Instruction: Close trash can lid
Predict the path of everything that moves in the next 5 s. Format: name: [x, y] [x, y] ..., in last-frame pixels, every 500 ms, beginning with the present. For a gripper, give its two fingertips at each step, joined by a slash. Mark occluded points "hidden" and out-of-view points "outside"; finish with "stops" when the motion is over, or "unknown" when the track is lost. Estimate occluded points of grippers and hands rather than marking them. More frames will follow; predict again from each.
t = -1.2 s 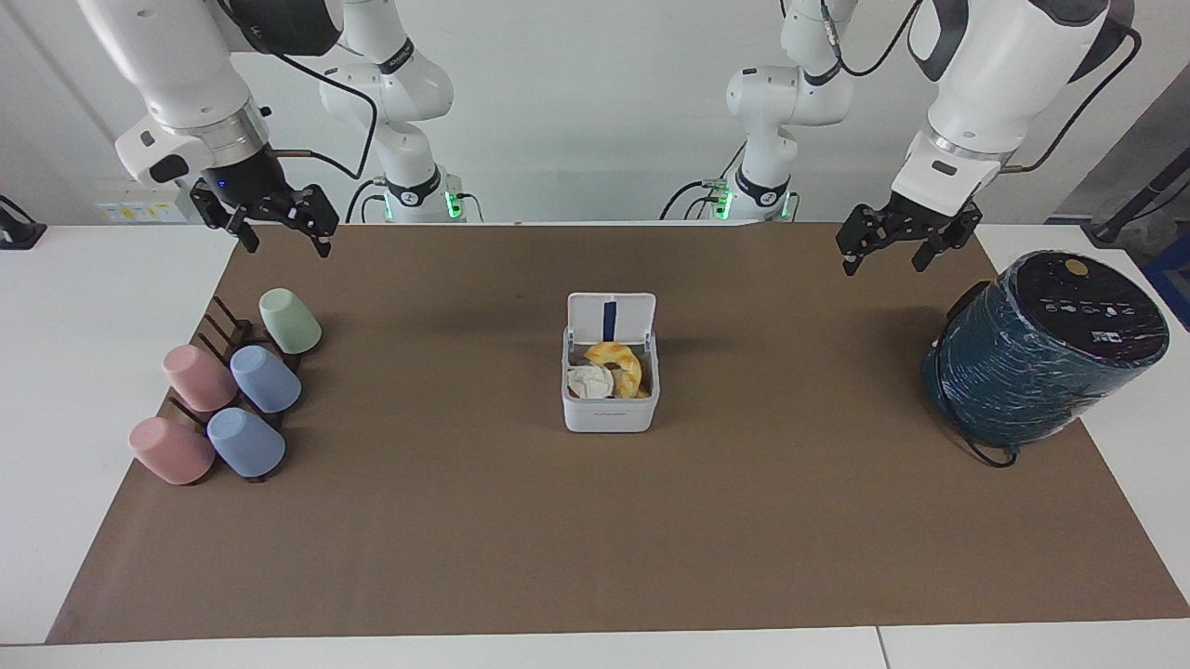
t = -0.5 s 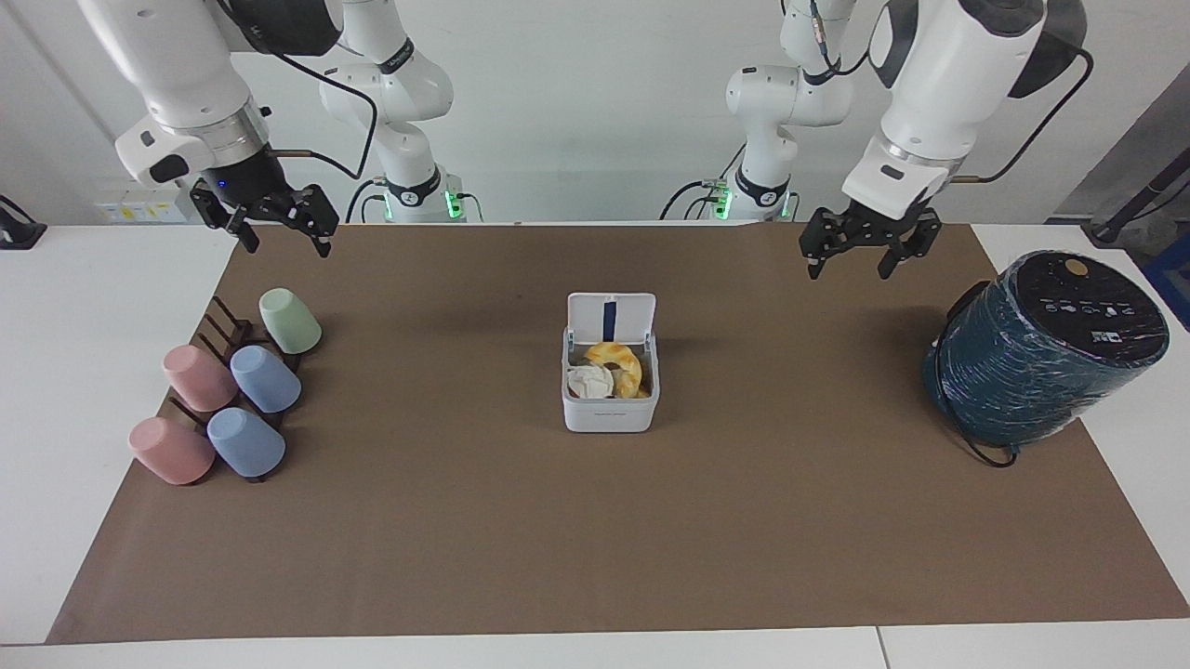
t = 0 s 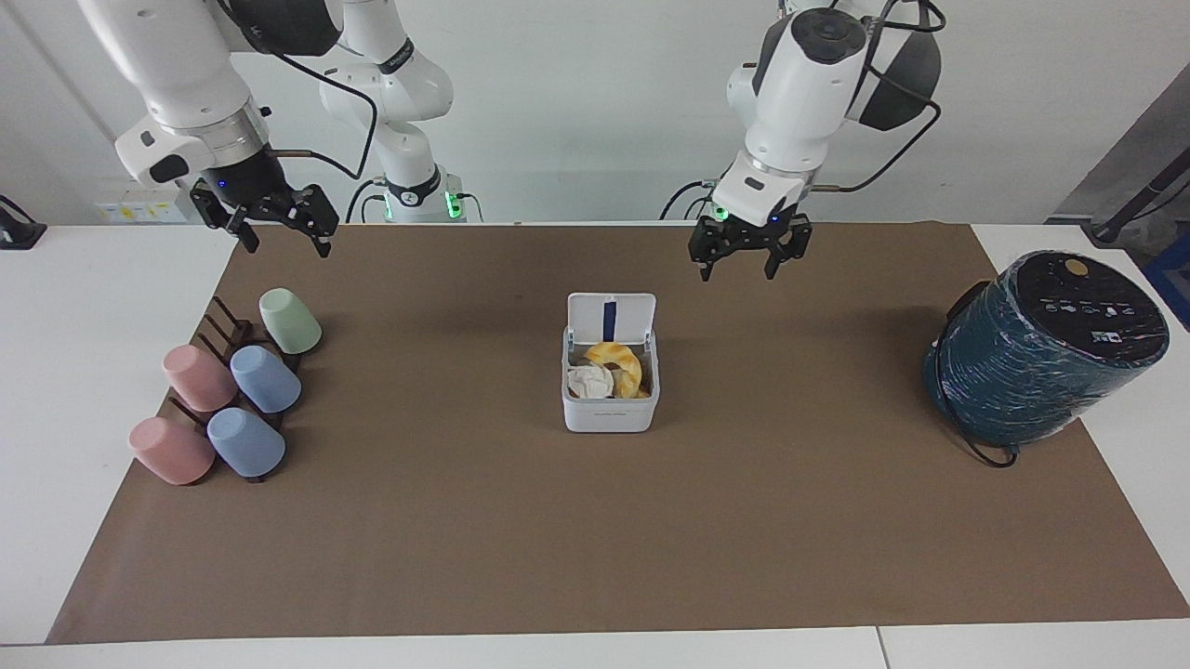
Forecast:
white trash can lid: [610, 318] [610, 318] [610, 318] [610, 318] [610, 323] [610, 333] [610, 347] [610, 361] stops
robot's left gripper: [711, 277]/[771, 274] [671, 268]/[684, 266] [620, 274]/[627, 273] [624, 293]/[630, 292] [622, 308]/[628, 307] [624, 335]/[628, 335] [620, 356]/[620, 356] [613, 391]/[613, 391] [612, 393]/[612, 393] [634, 364]/[634, 364] [750, 296]/[750, 296]

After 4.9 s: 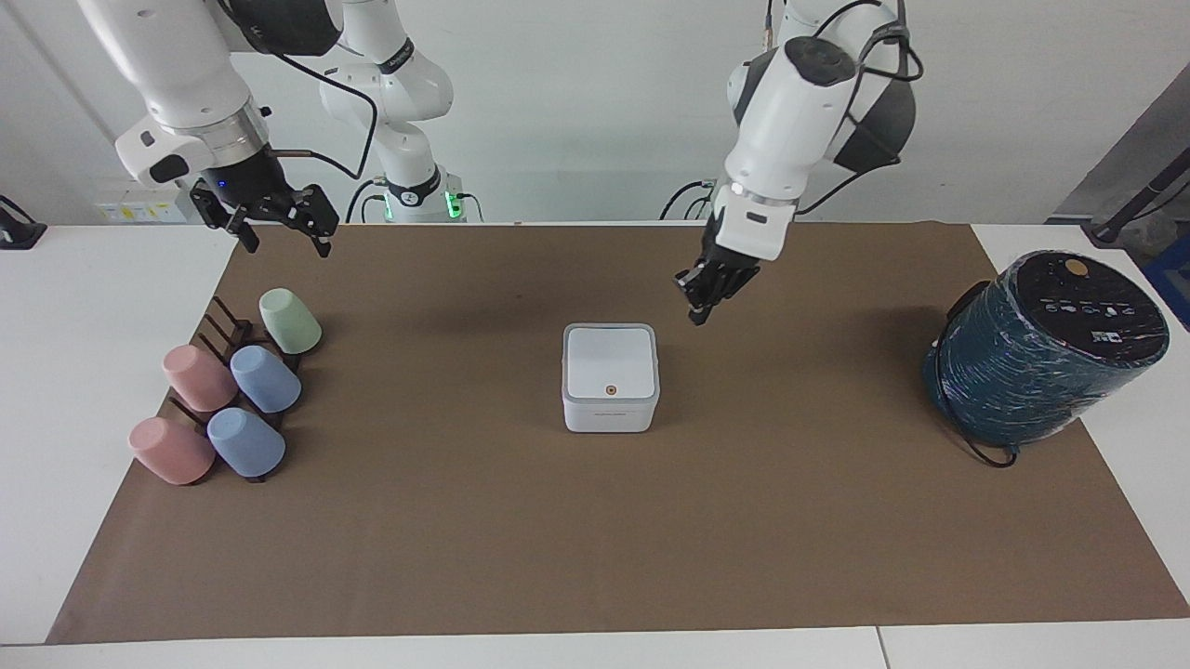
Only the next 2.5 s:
robot's left gripper: [699, 321]/[699, 321] [860, 265]/[860, 265] [881, 256]/[888, 256] [862, 258]/[921, 257] [865, 266]/[930, 265] [866, 266]/[931, 265]

